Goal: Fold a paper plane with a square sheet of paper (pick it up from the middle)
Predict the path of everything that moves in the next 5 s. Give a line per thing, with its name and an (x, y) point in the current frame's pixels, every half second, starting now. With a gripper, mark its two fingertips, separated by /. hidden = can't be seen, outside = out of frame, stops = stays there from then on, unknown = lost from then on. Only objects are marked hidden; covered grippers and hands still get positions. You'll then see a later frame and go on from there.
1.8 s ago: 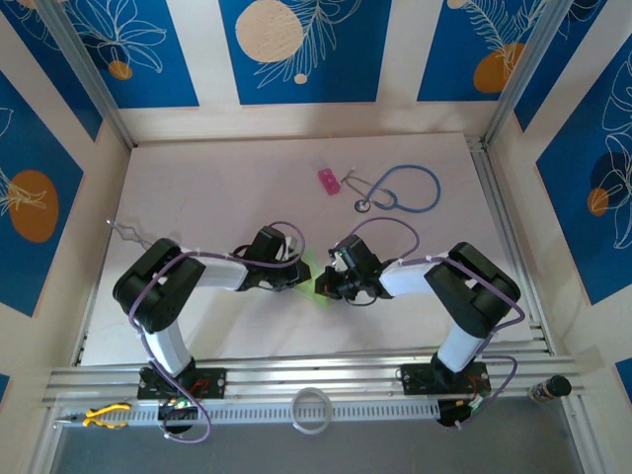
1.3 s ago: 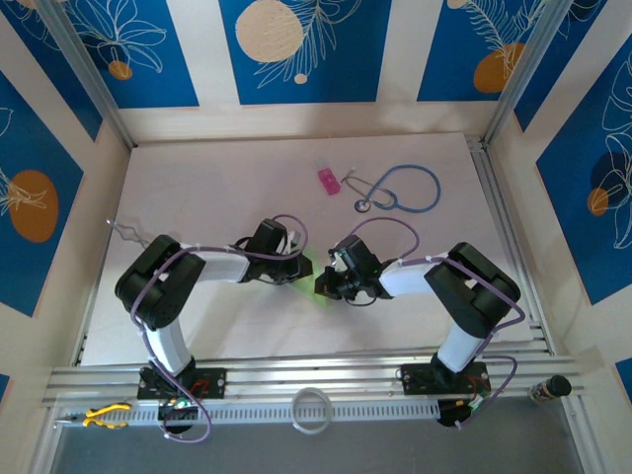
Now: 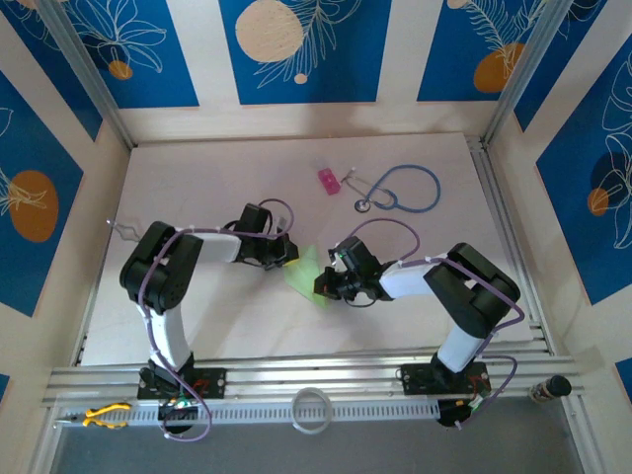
robot's left gripper: (297, 258)/(298, 257) (287, 246)/(288, 245) (276, 235)/(278, 234) (304, 257)/(306, 256) (304, 265)/(306, 264) (304, 264)/(306, 263) (304, 266)/(305, 266) (298, 262)/(303, 260) (296, 257)/(301, 255) (300, 260)/(304, 258) (310, 264)/(313, 263)
robot's right gripper: (316, 291)/(317, 291) (316, 291)/(316, 291) (317, 291)/(317, 291) (320, 292)/(321, 292) (317, 288)/(319, 289) (309, 285)/(312, 285) (323, 308)/(327, 308) (327, 299)/(331, 300) (320, 309)/(320, 309) (318, 304)/(318, 304) (326, 297)/(326, 297)

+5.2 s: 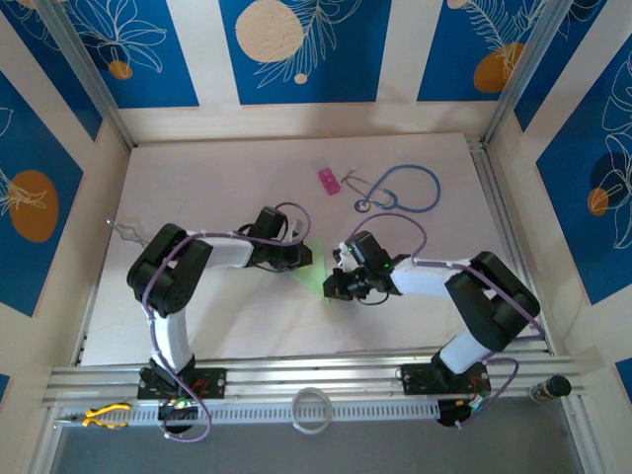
light green folded paper: (310, 269) (310, 269) (310, 269) (301, 276) stops
robot's left gripper: (311, 264)/(313, 263) (311, 264)/(313, 263) (308, 265)/(310, 264) (297, 267)/(301, 266) stops
robot's right gripper: (324, 293)/(324, 293) (322, 295)/(322, 295) (329, 290)/(332, 291) (326, 296)/(335, 301) (322, 301)/(331, 305) (320, 302)/(328, 306) (319, 299)/(326, 303) (320, 298)/(328, 303) (319, 296)/(327, 301) (317, 290)/(324, 295) (321, 290)/(324, 292)

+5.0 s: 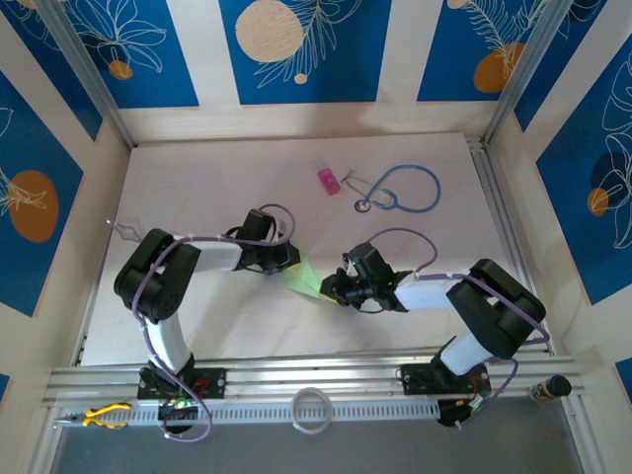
light green folded paper: (303, 274) (307, 272) (345, 228) (357, 232) (325, 260) (324, 263) (324, 266) (320, 269) (322, 271) stops
robot's left gripper: (297, 263)/(299, 261) (294, 250)/(301, 246) (269, 233)/(279, 230) (235, 239)/(248, 234) (231, 242)/(244, 237) (255, 253)/(264, 250) (277, 258)/(283, 256) (298, 254)/(301, 252) (308, 262)/(310, 261) stops
robot's right gripper: (321, 290)/(324, 292) (329, 288)/(329, 288) (367, 249)/(368, 249) (365, 262)/(366, 261) (327, 290)/(337, 281) (341, 265)/(342, 265) (328, 283)/(329, 284) (319, 284)/(320, 285) (319, 285)/(321, 286) (339, 266)/(347, 273) (340, 271)/(346, 278)

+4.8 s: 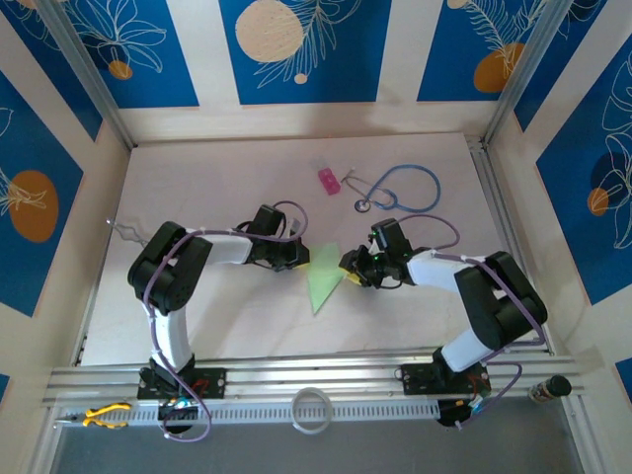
robot's left gripper: (310, 263)/(311, 262) (310, 263)/(311, 262) (310, 263)/(311, 262) (310, 262)/(312, 261) (312, 251)/(318, 247) (321, 271)/(325, 269) (320, 275)/(323, 274) (320, 275)/(323, 274) (319, 274)/(322, 272) (316, 263)/(325, 262) (323, 286)/(335, 294)
robot's right gripper: (341, 267)/(349, 274) (338, 270)/(343, 275) (333, 262)/(338, 266) (335, 262)/(336, 263) (341, 263)/(341, 263) (345, 273)/(346, 274) (339, 274)/(343, 278) (338, 265)/(343, 270) (339, 261)/(341, 263) (345, 260)/(345, 260) (350, 261)/(350, 261)

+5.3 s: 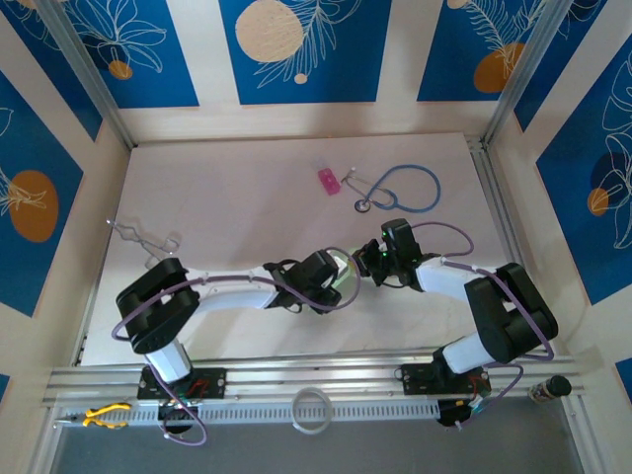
robot's right gripper: (350, 262)/(351, 262) (350, 262)/(350, 262) (350, 262)/(350, 263) (350, 261)/(351, 261) (351, 261)/(351, 261) (351, 262)/(351, 262) (351, 262)/(351, 262) (358, 258)/(364, 265) (367, 270)/(374, 277) (361, 268)/(367, 274) (353, 274)/(356, 276)

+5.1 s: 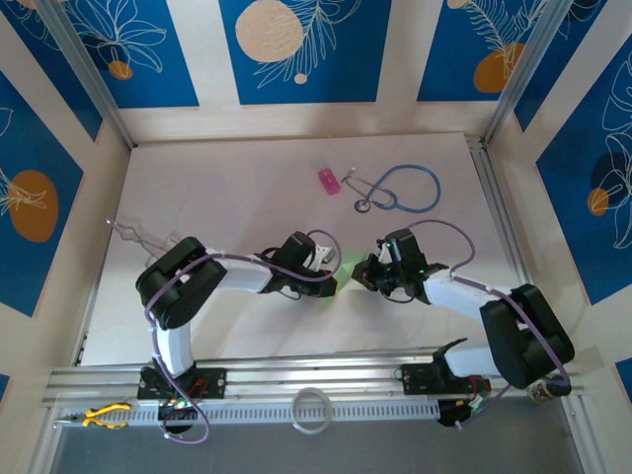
robot's left gripper: (336, 290)/(336, 291) (339, 291)/(340, 291) (339, 291)/(341, 291) (339, 292)/(340, 292) (340, 293)/(340, 293) (340, 293)/(340, 293) (340, 293)/(340, 293) (336, 297)/(337, 297) (332, 303)/(332, 303) (330, 305)/(331, 305) (327, 308)/(328, 308)

